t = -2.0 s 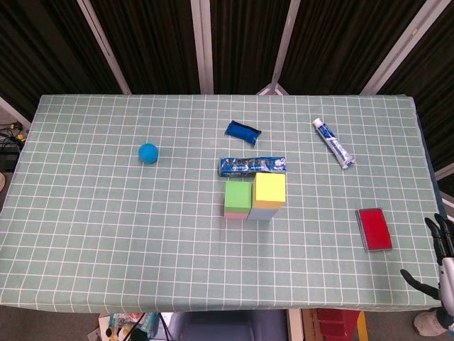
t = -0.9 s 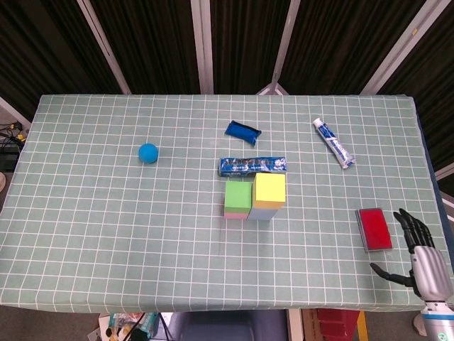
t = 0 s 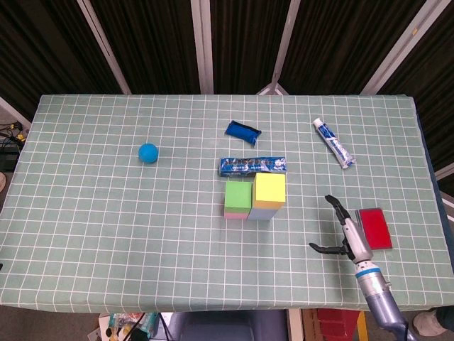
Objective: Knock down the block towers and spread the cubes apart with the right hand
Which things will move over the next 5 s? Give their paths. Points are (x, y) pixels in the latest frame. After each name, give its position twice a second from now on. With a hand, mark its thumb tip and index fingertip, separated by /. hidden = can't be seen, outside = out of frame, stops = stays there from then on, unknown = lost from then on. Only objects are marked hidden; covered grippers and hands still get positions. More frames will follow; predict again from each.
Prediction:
yellow cube: (269, 191) (269, 191) (269, 191) (269, 191) (269, 191) (270, 184) (284, 180) (290, 177) (278, 207) (269, 230) (268, 230)
light blue cube: (265, 198) (265, 198) (265, 198) (265, 198) (265, 198) (266, 194) (279, 188) (294, 189) (330, 191) (352, 186) (362, 193)
light blue cube: (262, 205) (262, 205) (262, 205) (262, 205) (262, 205) (262, 203) (275, 196) (296, 200) (302, 196) stops
right robot hand: (310, 244)/(326, 197) (293, 229)/(311, 184) (280, 223)/(297, 178) (263, 222)/(283, 179) (260, 221)/(279, 183) (258, 216)/(280, 183) (272, 208)/(295, 175) (294, 211)/(309, 171) (329, 205)/(345, 163) (350, 199)/(372, 158) (357, 205)/(381, 165)

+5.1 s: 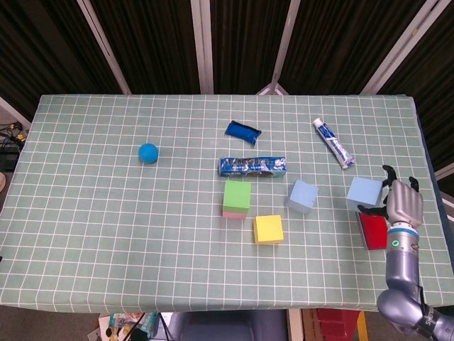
light blue cube: (364, 194) (380, 209) (381, 220) stops
green cube: (237, 196) (237, 196) (237, 196) (237, 196) (237, 196) (237, 196) (237, 196) (236, 199) (235, 195) (221, 204) (203, 228)
right robot hand: (358, 207)/(383, 166) (375, 221)/(399, 181) (373, 226)/(397, 183) (357, 220)/(378, 174) (310, 215)/(322, 164) (261, 219)/(267, 167) (235, 220)/(239, 169) (229, 216)/(233, 168) (226, 209)/(232, 165) (211, 219)/(215, 174) (195, 245)/(196, 198)

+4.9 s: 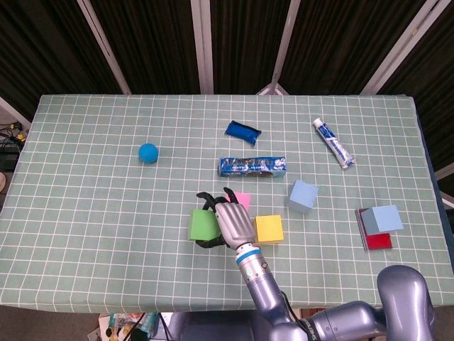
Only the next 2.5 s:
green cube: (204, 225) (197, 241) (200, 243) (196, 238) stops
right robot hand: (196, 242)/(197, 195) (191, 257)/(189, 212) (194, 259)/(190, 215) (196, 265)/(189, 213) (251, 226)/(256, 171) (326, 240)/(336, 186)

